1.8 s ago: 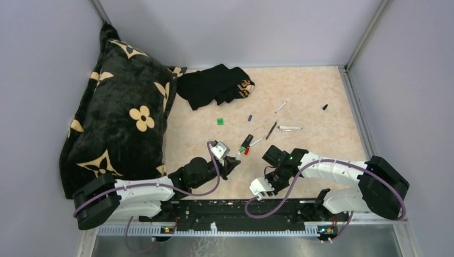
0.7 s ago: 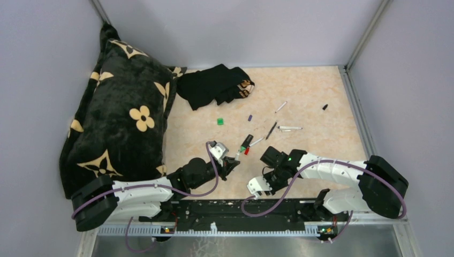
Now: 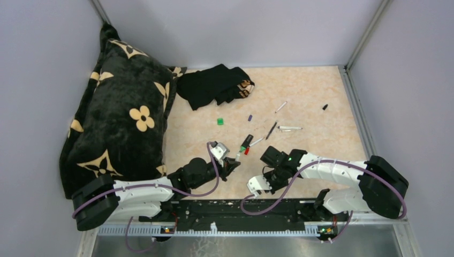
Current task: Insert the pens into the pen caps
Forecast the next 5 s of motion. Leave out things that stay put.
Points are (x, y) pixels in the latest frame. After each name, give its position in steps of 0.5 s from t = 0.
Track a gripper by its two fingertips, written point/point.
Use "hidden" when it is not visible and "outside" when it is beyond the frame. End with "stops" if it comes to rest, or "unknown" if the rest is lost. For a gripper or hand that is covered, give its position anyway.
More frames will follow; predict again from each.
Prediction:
white marker: (237, 158) (243, 163) (254, 157) (266, 152) (268, 151) (270, 150) (271, 150) (271, 150) (271, 149) (270, 148) (267, 146)
robot's left gripper: (239, 162)/(239, 162) (246, 164)/(246, 164) (264, 159)/(264, 159) (270, 154)/(270, 154) (273, 150)/(273, 150) (274, 151)/(274, 151) (275, 151)/(275, 151) (275, 150)/(275, 150) (275, 150)/(275, 150) (273, 149)/(273, 149) (271, 146)/(271, 146)
robot's right gripper: (273, 188)/(273, 188) (273, 170)/(273, 170) (272, 130)/(272, 130) (268, 126)/(268, 126) (268, 127)/(268, 127) (268, 127)/(268, 127) (266, 128)/(266, 128) (267, 128)/(267, 128) (266, 128)/(266, 128) (266, 133)/(266, 133) (266, 139)/(266, 134)

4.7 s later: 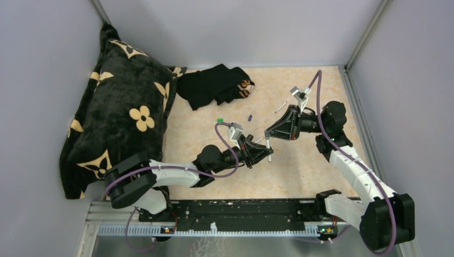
white marker: (269, 148) (266, 145) (264, 141) (268, 134) (268, 132) (270, 136) stops
grey pen cap: (267, 135) (265, 133) (262, 130) (265, 123) (265, 121) (266, 126) stops
robot's left gripper: (272, 149)/(272, 149) (270, 145)/(270, 145) (269, 142)/(269, 142) (274, 134)/(274, 135) (270, 132)/(274, 135) (250, 126)/(260, 144) (258, 120)/(263, 133) (267, 123)/(269, 136) (271, 133)/(271, 144) (275, 136)/(274, 144) (277, 141)/(277, 141)
robot's right gripper: (265, 134)/(265, 133) (269, 140)/(269, 132) (270, 156)/(270, 142) (265, 146)/(265, 141) (265, 144)/(265, 143) (267, 149)/(267, 149) (268, 153)/(268, 152) stops

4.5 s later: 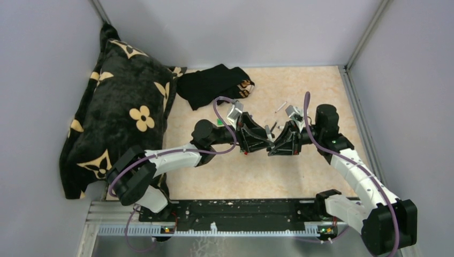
white marker: (271, 140) (272, 138) (272, 137) (272, 136) (273, 138) (273, 139) (273, 141) (273, 139) (273, 137) (275, 134) (277, 130)
grey pen cap: (267, 129) (267, 128) (267, 127) (268, 127) (268, 128) (268, 130) (269, 131) (268, 130) (269, 128) (271, 125) (272, 121)
robot's left gripper: (274, 136)/(274, 144) (277, 140)/(277, 140) (277, 137)/(277, 137) (272, 136)/(274, 145) (260, 127)/(265, 143) (267, 124)/(270, 132) (270, 127)/(271, 130) (271, 130)/(271, 130) (271, 129)/(271, 129) (272, 128)/(272, 128) (277, 122)/(277, 122)
robot's right gripper: (268, 152)/(267, 152) (269, 155)/(267, 151) (266, 150)/(266, 148) (266, 149)/(266, 148) (267, 152)/(267, 151) (267, 152)/(267, 151) (267, 152)/(267, 151) (267, 150)/(267, 149) (266, 149)/(266, 148) (268, 148)/(268, 147) (269, 140)/(269, 140)

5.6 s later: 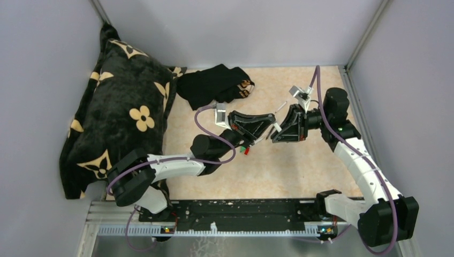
white marker: (278, 128) (280, 127) (282, 125) hidden hidden (321, 136) stops
grey pen cap: (272, 119) (275, 117) (277, 116) (306, 119) hidden (318, 126) stops
robot's left gripper: (276, 122)/(276, 122) (270, 128)/(271, 130) (253, 140)/(261, 151) (235, 148)/(247, 159) (228, 146)/(241, 156) (227, 147)/(240, 157) (230, 144)/(243, 154) (235, 139)/(249, 148) (230, 139)/(244, 147) stops
robot's right gripper: (272, 138)/(271, 137) (269, 140)/(269, 139) (274, 132)/(275, 131) (308, 132)/(309, 132) (321, 138)/(322, 138) (318, 135)/(325, 136) (301, 128)/(307, 121) (300, 100)/(307, 95) (320, 103)/(327, 105) (324, 101)/(329, 103) (322, 105)/(327, 107)

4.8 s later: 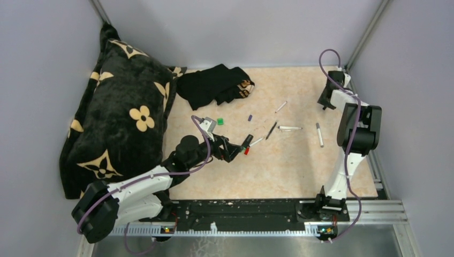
black pen cap: (325, 107) (325, 107) hidden hidden (265, 155) stops
robot's left gripper: (228, 139)/(242, 147) (228, 138)/(242, 146) (228, 139)/(241, 147) (227, 141)/(240, 148) (224, 142)/(236, 150) (222, 142)/(235, 149) (222, 144)/(234, 151) (221, 143)/(234, 150) (221, 144)/(234, 151) (221, 144)/(234, 151) (227, 147)/(236, 159)
robot's right gripper: (323, 103)/(328, 106) (323, 106)/(325, 107) (319, 109)/(320, 109) (292, 120)/(293, 119) (268, 155)/(268, 155) (265, 157)/(267, 148) (274, 135)/(270, 125) (273, 135)/(269, 130) (272, 132)/(271, 131) (271, 130)/(270, 130) (269, 126)/(269, 126)

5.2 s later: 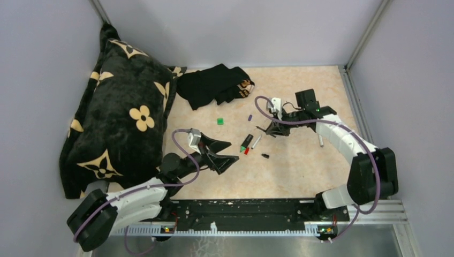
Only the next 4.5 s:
thin black pen: (266, 132) (263, 135) (262, 138) (261, 137) (259, 137) (256, 137) (258, 136) (259, 136) (267, 133) (277, 128)
robot's left gripper: (230, 143)/(238, 156) (246, 132)/(253, 140) (258, 129)/(262, 133) (260, 131)/(260, 131) (258, 128)/(258, 128) (255, 129)/(255, 129) (257, 127)/(257, 127) (258, 127)/(258, 127) (242, 128)/(249, 134) (247, 146)/(255, 160)
robot's right gripper: (266, 132)/(266, 132) (262, 138)/(262, 138) (261, 139)/(261, 139) (261, 139)/(261, 139) (259, 138)/(259, 138) (258, 146)/(257, 139) (254, 144)/(254, 141) (254, 141)/(254, 141) (264, 135)/(264, 135) (272, 132)/(272, 132)

